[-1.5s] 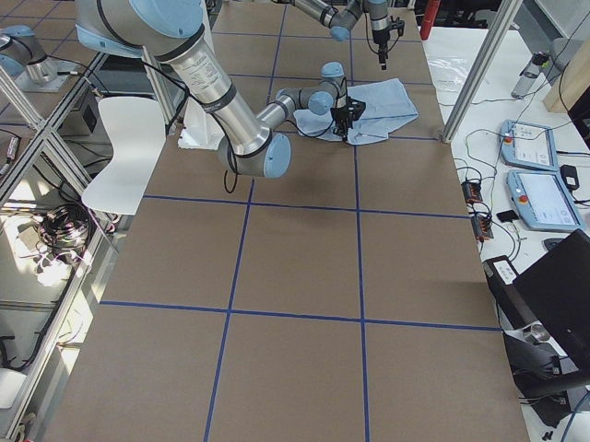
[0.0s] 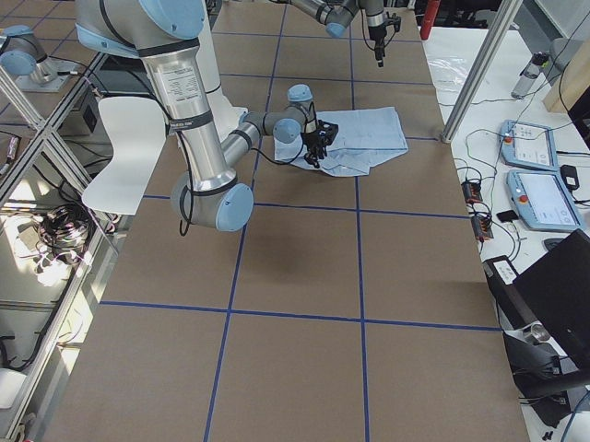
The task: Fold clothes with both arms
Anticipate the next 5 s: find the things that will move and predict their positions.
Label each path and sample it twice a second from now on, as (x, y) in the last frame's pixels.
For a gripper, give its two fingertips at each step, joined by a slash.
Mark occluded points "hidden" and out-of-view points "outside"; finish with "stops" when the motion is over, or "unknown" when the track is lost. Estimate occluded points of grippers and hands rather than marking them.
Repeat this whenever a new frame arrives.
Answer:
robot's right gripper: (322, 158)/(318, 167) (319, 133)/(317, 147) (302, 133)/(304, 146) (299, 141)/(305, 151) (298, 144)/(305, 153) (299, 147)/(306, 156) (310, 158)/(318, 166) (310, 169)/(320, 178) (320, 149)/(328, 159) (320, 148)/(327, 158) (318, 153)/(325, 163)

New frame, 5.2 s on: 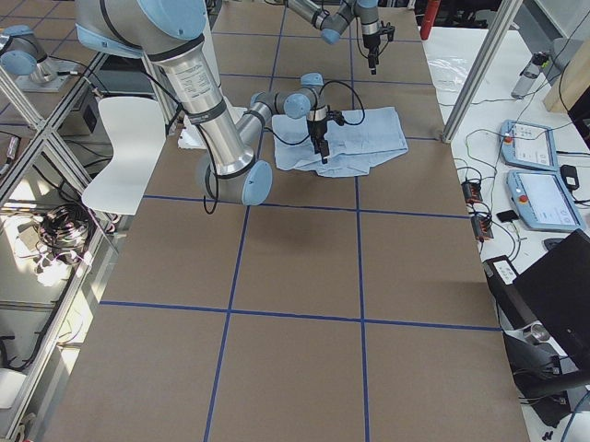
robot's left gripper: (376, 66)/(373, 75) (376, 66)/(373, 75) (376, 65)/(373, 75) (360, 74)/(358, 81) (318, 94)/(318, 100) (294, 106)/(295, 114) (285, 112)/(286, 119) (283, 115)/(283, 119) (281, 116)/(281, 119) stops
robot's right gripper: (318, 154)/(325, 164) (326, 163)/(336, 172) (339, 185)/(351, 193) (341, 168)/(349, 182) (340, 157)/(343, 174) (338, 155)/(341, 172) stops

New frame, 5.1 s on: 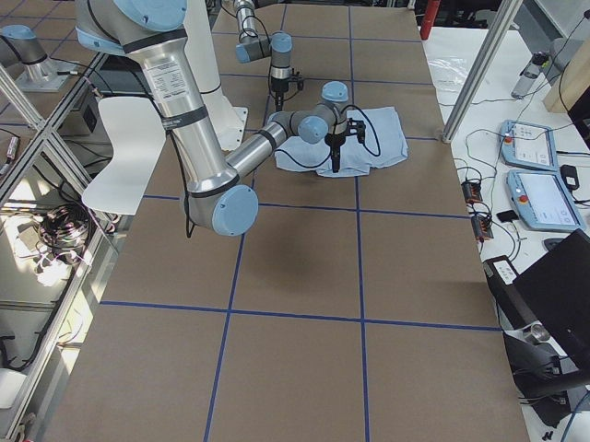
light blue shirt: (341, 141) (341, 141) (341, 141) (341, 141) (341, 141) (341, 141) (341, 141) (342, 140) (331, 137) (325, 135) (326, 135)
robot's left gripper: (278, 118)/(278, 119) (278, 117)/(278, 117) (278, 117)/(278, 117) (277, 116)/(277, 116) (277, 116)/(277, 116) (277, 116)/(277, 116) (277, 116)/(277, 116) (277, 114)/(277, 114) (271, 104)/(271, 104) (266, 88)/(266, 88) (285, 81)/(285, 81)
robot's right gripper: (334, 154)/(335, 171) (308, 144)/(300, 160) (286, 143)/(272, 157) (281, 148)/(267, 160) (284, 148)/(270, 159) (285, 148)/(272, 158) (282, 150)/(278, 153) (281, 147)/(281, 147) (275, 131)/(275, 132) (262, 113)/(262, 113) (278, 112)/(278, 113)

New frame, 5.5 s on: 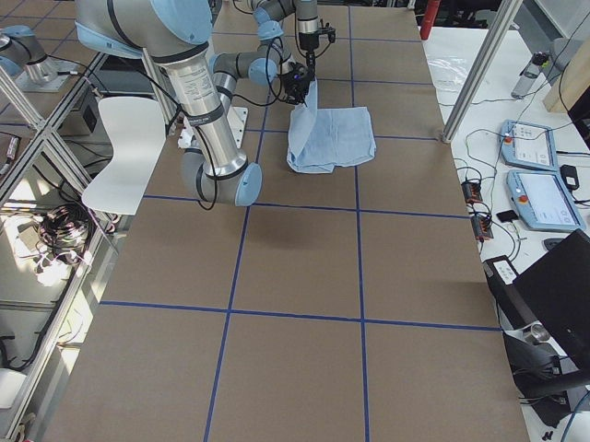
light blue shirt: (328, 134) (334, 135) (339, 136) stops
robot's left gripper: (312, 82)/(312, 82) (335, 91)/(335, 91) (353, 100)/(354, 100) (360, 106)/(360, 106) (365, 94)/(365, 100) (365, 74)/(362, 83) (360, 62)/(354, 71) (361, 38)/(353, 48) (360, 16)/(352, 26) outside/(349, 5) outside
robot's right gripper: (304, 108)/(304, 108) (338, 115)/(338, 115) (360, 127)/(360, 127) (365, 134)/(365, 134) (366, 131)/(363, 137) (363, 119)/(357, 134) (360, 127)/(359, 141) (362, 155)/(367, 171) (350, 189)/(359, 208) (325, 231)/(334, 256) (294, 267)/(299, 297)

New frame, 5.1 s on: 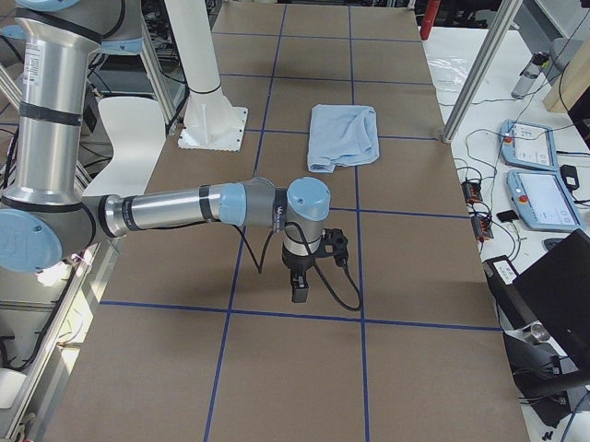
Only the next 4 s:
robot's right gripper: (292, 268)/(297, 298) (287, 271)/(290, 302) (283, 275)/(286, 306) stops

